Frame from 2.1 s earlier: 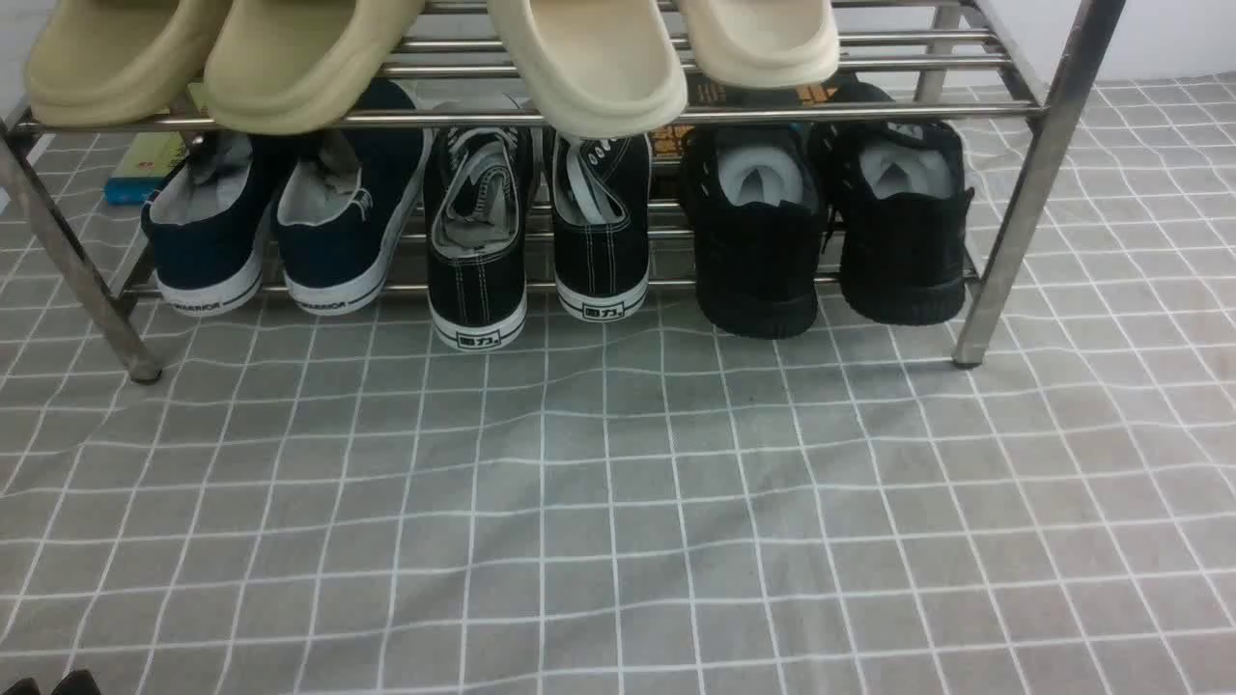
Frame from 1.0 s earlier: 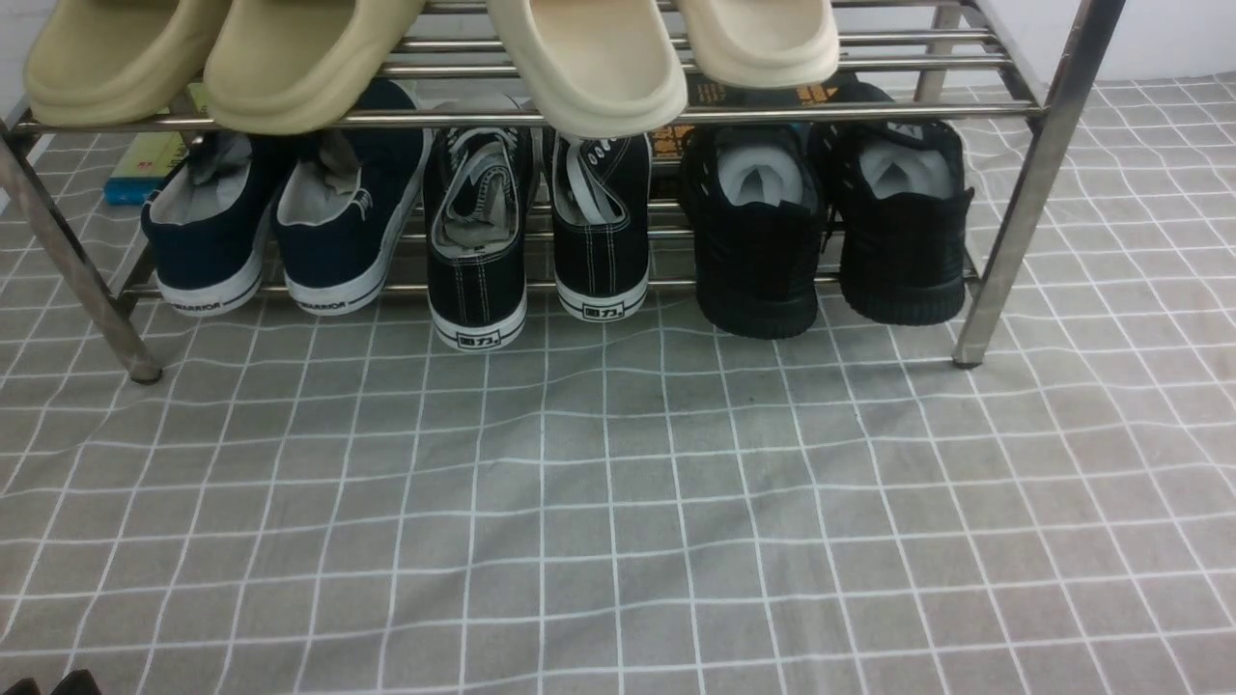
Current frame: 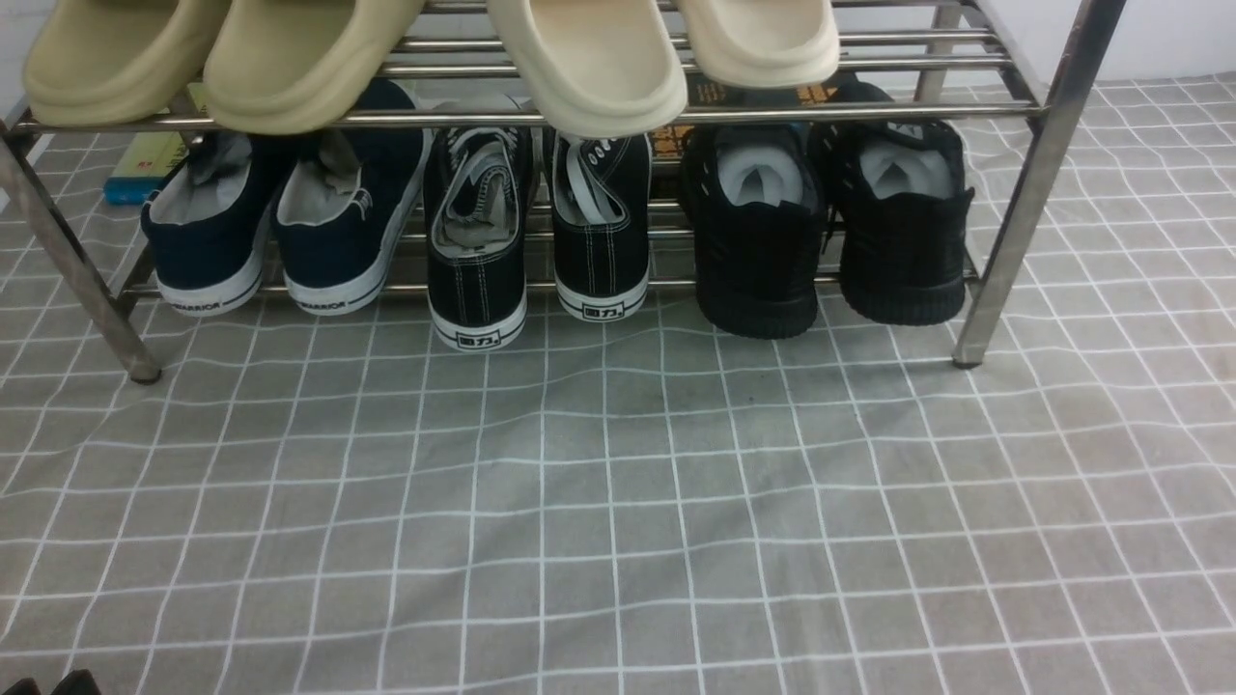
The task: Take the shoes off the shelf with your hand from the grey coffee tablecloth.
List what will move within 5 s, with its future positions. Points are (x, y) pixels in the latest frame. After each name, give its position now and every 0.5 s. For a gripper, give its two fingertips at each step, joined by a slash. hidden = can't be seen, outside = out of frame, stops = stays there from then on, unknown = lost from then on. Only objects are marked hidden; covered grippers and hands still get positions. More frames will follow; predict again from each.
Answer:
black knit sneaker: (753, 216) (753, 216) (753, 216) (753, 218) (758, 239) (779, 335) (801, 431) (814, 500) (787, 460) (766, 442) (752, 462)
robot's right gripper: outside (981, 427)/(1051, 405) (762, 276)/(833, 222) (731, 251)/(794, 194) (735, 275)/(769, 242) (788, 286)/(791, 283) (768, 348)/(772, 344) (792, 514)/(796, 508) (750, 476)/(753, 471) (734, 472)/(738, 465) (739, 485)/(768, 432)

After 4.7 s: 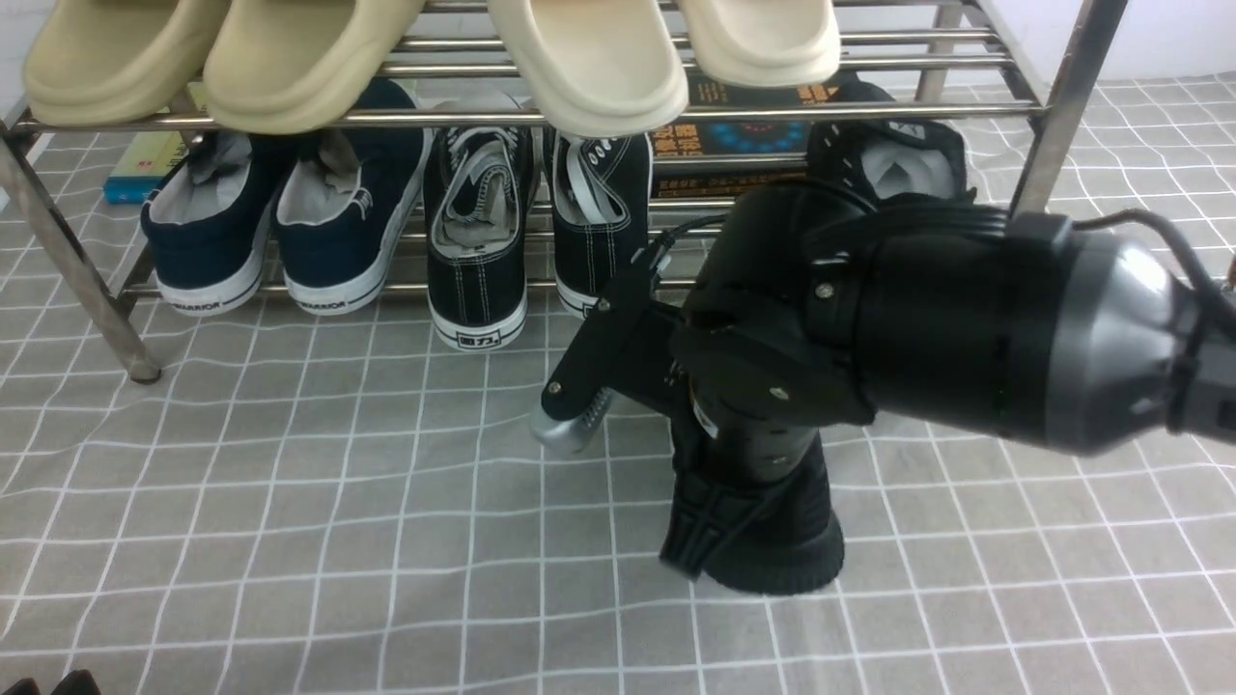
black knit sneaker: (759, 440) (748, 477) stops
black knit sneaker with white tongue label: (894, 205) (894, 205) (894, 205) (894, 205) (942, 318) (969, 425) (944, 471) (923, 492) stops
robot's right gripper: (726, 483)/(737, 463) (780, 354)/(796, 331) (893, 217)/(921, 202) (842, 252)/(897, 212) (910, 284)/(913, 283) (963, 472)/(966, 470) (938, 473)/(942, 470) (862, 518)/(908, 495) (1139, 482)/(1139, 482) (1092, 468)/(1093, 468) (1093, 467)/(1094, 466)

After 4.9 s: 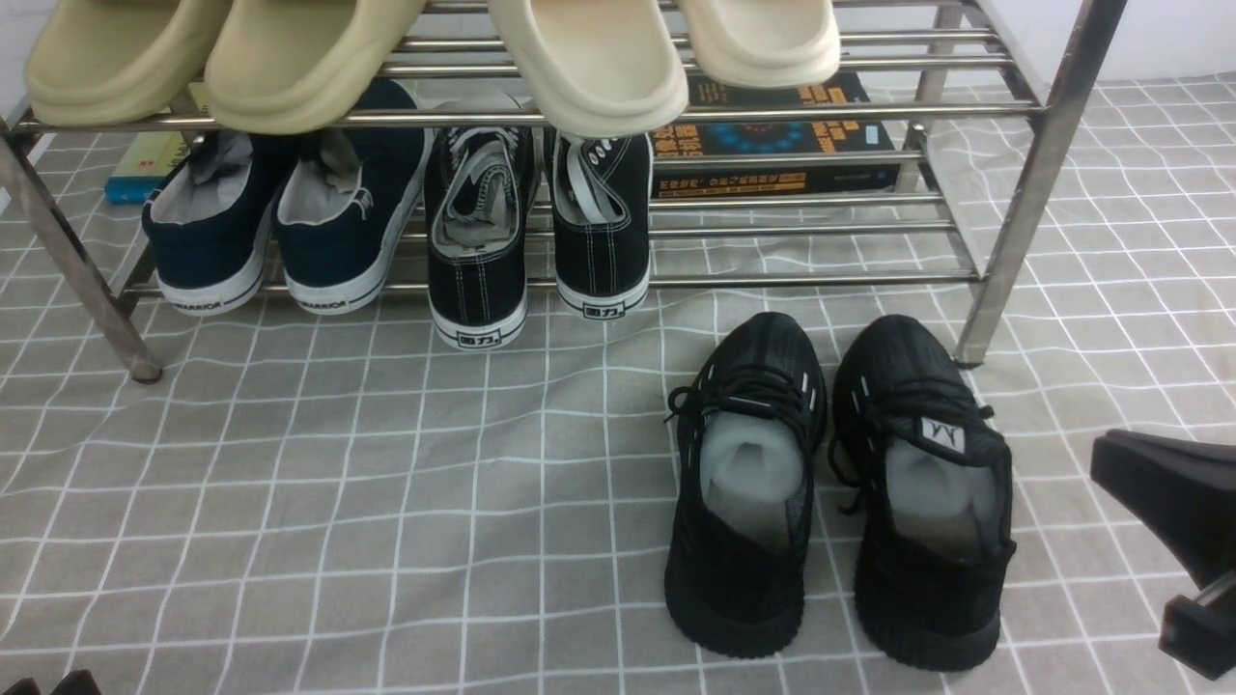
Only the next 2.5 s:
robot's right gripper: (1093, 467)/(1094, 466) (1181, 504)/(1184, 503) outside outside stops

